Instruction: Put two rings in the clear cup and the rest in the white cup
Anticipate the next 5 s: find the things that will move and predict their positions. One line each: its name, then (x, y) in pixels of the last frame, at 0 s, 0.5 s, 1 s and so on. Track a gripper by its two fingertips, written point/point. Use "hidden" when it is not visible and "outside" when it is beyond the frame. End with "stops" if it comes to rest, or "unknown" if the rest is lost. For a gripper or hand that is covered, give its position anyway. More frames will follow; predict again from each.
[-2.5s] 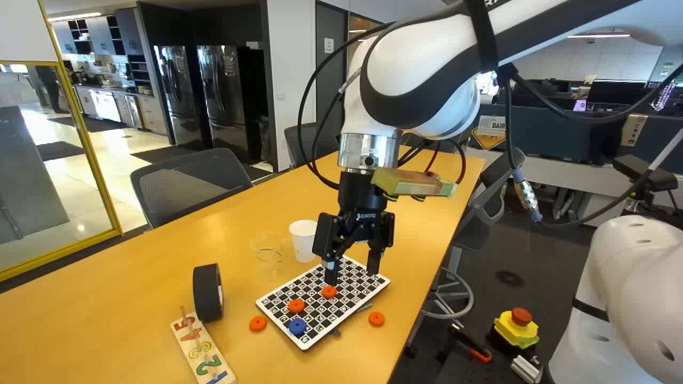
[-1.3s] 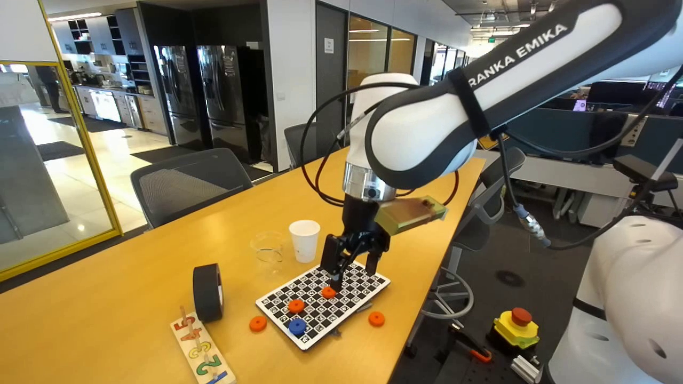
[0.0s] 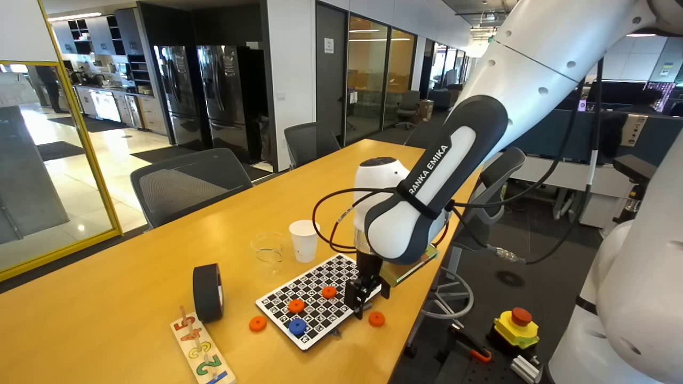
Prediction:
orange ring: (377, 318) (377, 318) (377, 318) (377, 318) (377, 318) (378, 318) (378, 318) (375, 293) (356, 259) (335, 226) (313, 216)
gripper: (384, 297)/(359, 316) (385, 301)/(361, 319) (386, 302)/(361, 320) (387, 304)/(361, 320) (387, 305)/(361, 321) (382, 311)/(367, 321) (380, 312)/(369, 319) (376, 290)/(365, 296) (367, 253)/(355, 258) (339, 223)/(327, 226) (316, 214)/(305, 216)

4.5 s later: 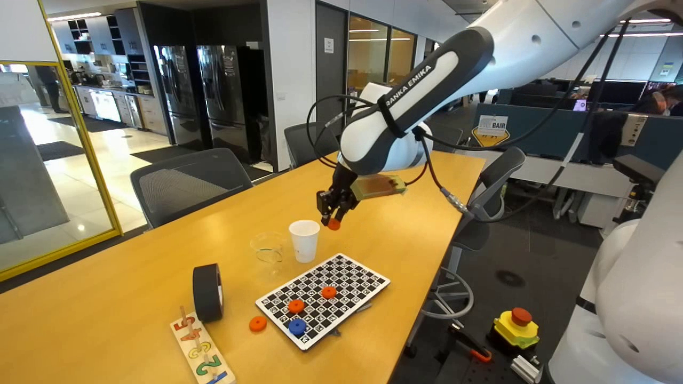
orange ring: (333, 224) (312, 216) (306, 217) (306, 220) hidden hidden hidden hidden hidden hidden hidden
gripper: (337, 221)/(325, 224) (315, 213)/(304, 216) (311, 215)/(300, 217) (311, 219)/(300, 221) (313, 221)/(298, 223) (321, 218)/(296, 222) (344, 245)/(318, 252) (355, 272)/(330, 288) (347, 279)/(322, 296) stops

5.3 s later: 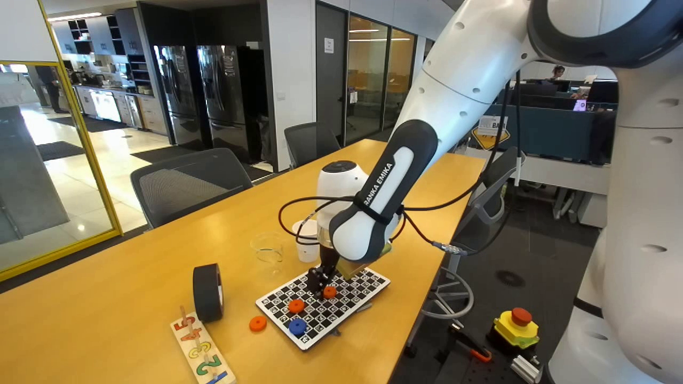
orange ring: (329, 291) (328, 289) (327, 284) (324, 271) (311, 235) (308, 226) (307, 225) (305, 225) hidden hidden hidden
gripper: (346, 281)/(321, 299) (338, 286)/(320, 299) (332, 288)/(321, 295) (328, 270)/(317, 276) (315, 230)/(303, 235) (311, 221)/(300, 225) (311, 224)/(300, 227) (311, 223)/(297, 227) (318, 222)/(293, 228) (325, 251)/(297, 262) (321, 279)/(289, 293)

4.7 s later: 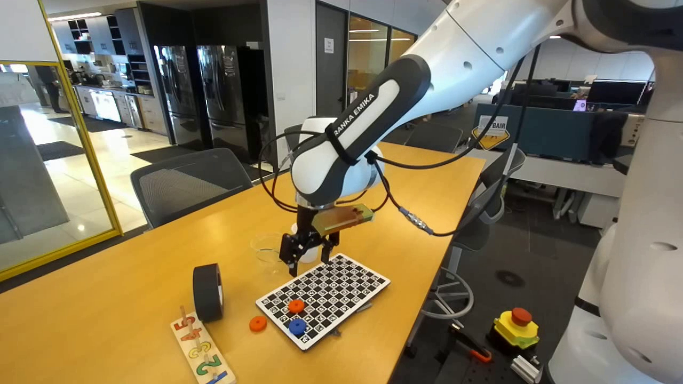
orange ring: (296, 305) (296, 305) (296, 305) (296, 305) (296, 301) (297, 294) (299, 288) (303, 250) (305, 228) stops
gripper: (323, 263)/(295, 275) (323, 286)/(290, 299) (321, 295)/(287, 307) (312, 297)/(278, 309) (313, 297)/(279, 308) (307, 300)/(290, 306) (306, 294)/(291, 299) (310, 248)/(296, 251) (311, 226)/(298, 228) stops

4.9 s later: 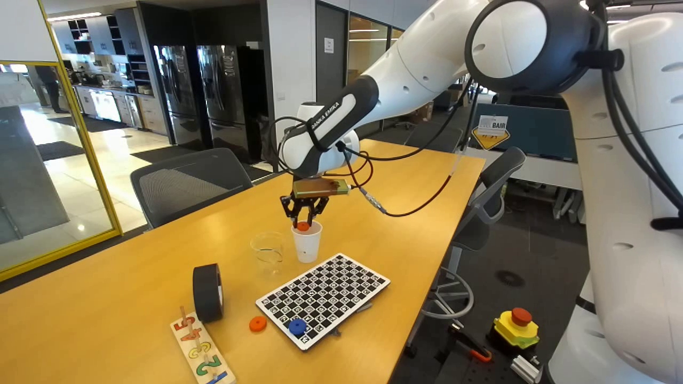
gripper: (309, 225)/(296, 227) (316, 220)/(289, 223) (311, 235)/(281, 243) (311, 280)/(278, 297) (313, 300)/(282, 322) (318, 304)/(288, 327) (316, 312)/(286, 335) (311, 312)/(281, 336) (311, 313)/(279, 335) (306, 317)/(284, 330) (302, 318)/(288, 326)

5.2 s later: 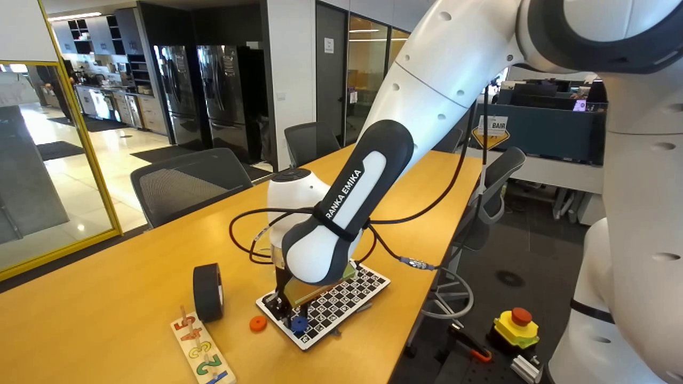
blue ring: (299, 323) (285, 282) (273, 247) (271, 255) (269, 263) (268, 269) hidden hidden hidden hidden hidden
gripper: (303, 316)/(289, 325) (290, 284)/(275, 290) (277, 238)/(263, 243) (273, 230)/(260, 235) (275, 230)/(254, 237) (275, 227)/(245, 238) (273, 267)/(244, 291) (272, 305)/(258, 343) (264, 311)/(268, 349) (249, 308)/(265, 339) (247, 308)/(265, 333)

